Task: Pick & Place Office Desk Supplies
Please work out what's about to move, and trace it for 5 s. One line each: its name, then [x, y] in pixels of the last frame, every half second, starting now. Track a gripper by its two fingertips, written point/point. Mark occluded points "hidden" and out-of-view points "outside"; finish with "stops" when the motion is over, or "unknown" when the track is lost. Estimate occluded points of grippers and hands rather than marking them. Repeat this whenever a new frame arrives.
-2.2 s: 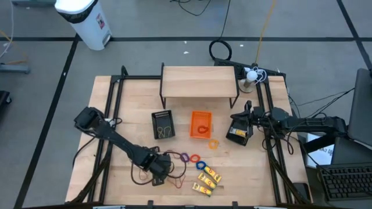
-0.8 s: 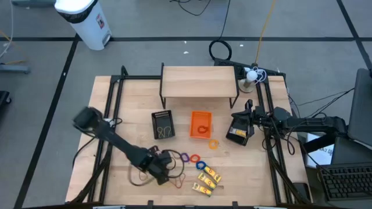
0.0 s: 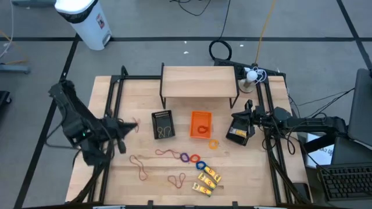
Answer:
red rubber band: [136, 124] [146, 138] [144, 128] [147, 124] [151, 122] [163, 131] hidden hidden [168, 129] stops
robot's left gripper: [137, 123]/[137, 123] [145, 139]/[145, 139] [141, 127]/[141, 127] [137, 117]/[137, 117] [151, 119]/[151, 119] [165, 127]/[165, 127] [165, 128]/[166, 128] [164, 126]/[167, 133] [150, 106]/[152, 112] [151, 117]/[151, 117] [151, 122]/[151, 122]

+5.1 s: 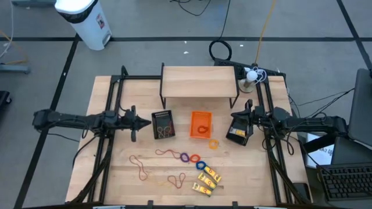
robot's right gripper: [230, 116]/[230, 115] [231, 113]/[231, 113] [230, 113]/[230, 112] [230, 113]/[230, 113] [235, 106]/[235, 106] [228, 105]/[228, 105] [219, 117]/[219, 117] [214, 136]/[214, 136] [216, 168]/[216, 166] [211, 181]/[214, 173] [212, 180]/[214, 174]

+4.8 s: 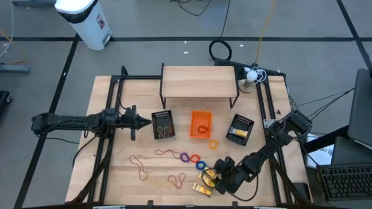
orange hair tie: [213, 144] [213, 144] [213, 144] hidden hidden hidden hidden [207, 145] [226, 122] [231, 120] [208, 121]
robot's right gripper: [211, 181]/[214, 174] [212, 181]/[213, 175] [210, 177]/[211, 167] [211, 155]/[211, 148] [211, 152]/[212, 146] [212, 151]/[213, 145] [211, 150]/[211, 150] [201, 152]/[201, 152] [225, 126]/[225, 126] [232, 122]/[232, 122] [213, 118]/[213, 118]

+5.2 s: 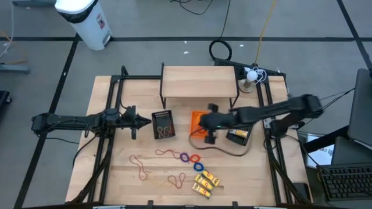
orange hair tie: [198, 121] hidden [199, 133] stops
robot's right gripper: [198, 123]/[198, 123] [196, 128]/[196, 128] [196, 127]/[197, 121] [221, 112]/[220, 111] [240, 111]/[240, 111] [239, 115]/[239, 115] [234, 119]/[234, 118] [234, 117]/[234, 117] [215, 141]/[215, 141] [212, 176]/[212, 174] [212, 183]/[215, 174]

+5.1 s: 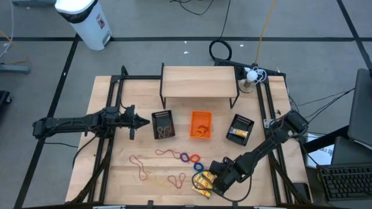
yellow glue stick: [210, 178] [209, 175] [207, 173] [206, 170] [223, 146] [240, 122] [241, 120] [237, 120] [241, 126] stops
robot's right gripper: [212, 185]/[216, 175] [213, 183]/[216, 175] [215, 182]/[215, 180] [208, 174]/[208, 171] [229, 141]/[228, 138] [239, 128]/[239, 125] [241, 124]/[240, 121] [238, 124]/[238, 121] [245, 129]/[247, 127] [245, 133]/[249, 129] [235, 131]/[238, 125]

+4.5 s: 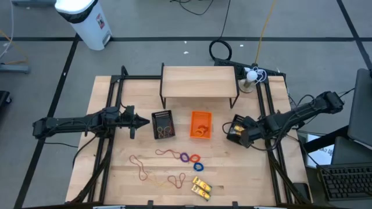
robot's left gripper: [150, 122]/[150, 122] [150, 121]/[150, 122] [150, 121]/[150, 122] [150, 121]/[150, 122] [150, 121]/[150, 122] [149, 117]/[150, 117] [149, 118]/[149, 119] [157, 124]/[157, 124] [170, 153]/[170, 157] [167, 150]/[167, 159] [165, 149]/[166, 157]
robot's right gripper: [245, 133]/[249, 129] [235, 131]/[238, 125] [244, 108]/[244, 108] [239, 117]/[239, 117] [235, 122]/[235, 122] [234, 122]/[234, 122] [234, 122]/[234, 122] [233, 123]/[233, 123] [233, 122]/[233, 122] [232, 123]/[232, 123] [230, 125]/[230, 125]

